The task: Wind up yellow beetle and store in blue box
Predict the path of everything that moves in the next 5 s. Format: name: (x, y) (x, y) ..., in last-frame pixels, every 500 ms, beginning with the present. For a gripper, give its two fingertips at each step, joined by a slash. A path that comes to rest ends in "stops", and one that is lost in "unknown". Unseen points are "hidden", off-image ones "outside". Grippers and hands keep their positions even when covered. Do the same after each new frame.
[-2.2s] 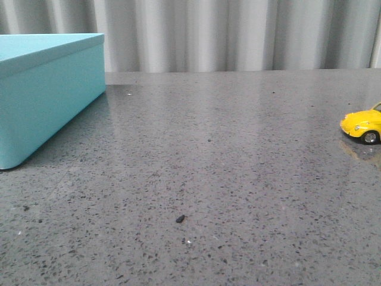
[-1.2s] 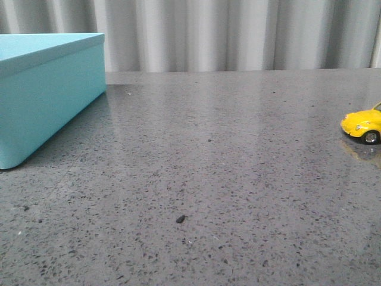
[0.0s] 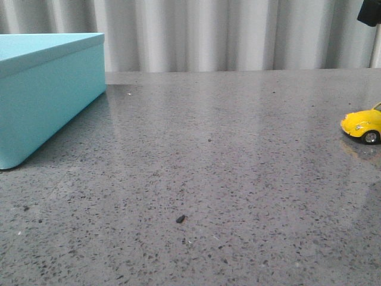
yellow toy beetle car: (366, 124) (364, 123) (362, 121) (361, 120) (366, 120) (380, 120) (299, 119) (219, 118) (143, 117) (136, 117) (136, 117)
robot's left gripper: outside outside outside outside outside outside outside outside outside outside (108, 7)/(124, 15)
robot's right gripper: outside (380, 102)/(380, 102) (375, 102)/(375, 102) (373, 102)/(373, 102) outside outside outside outside stops

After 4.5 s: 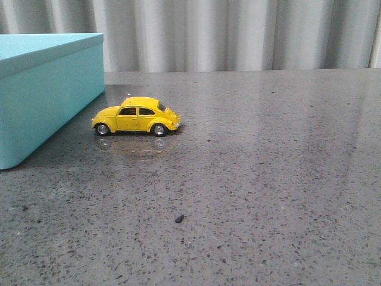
yellow toy beetle car: (136, 117) (136, 117) (136, 117) (136, 117) (136, 117) (136, 117) (136, 117) (139, 113) (151, 90) (129, 48) (60, 19)
robot's left gripper: outside (108, 7)/(124, 15) (119, 4)/(136, 6) (118, 35)/(126, 47) (132, 61)/(131, 78) (133, 97)/(132, 113) (143, 93)/(146, 104) (143, 103)/(145, 114) (143, 105)/(145, 111) (167, 15)/(172, 18) outside

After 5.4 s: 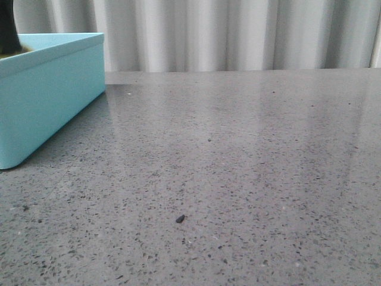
robot's left gripper: (1, 36)/(14, 37) outside/(12, 82) outside/(8, 22) outside stops

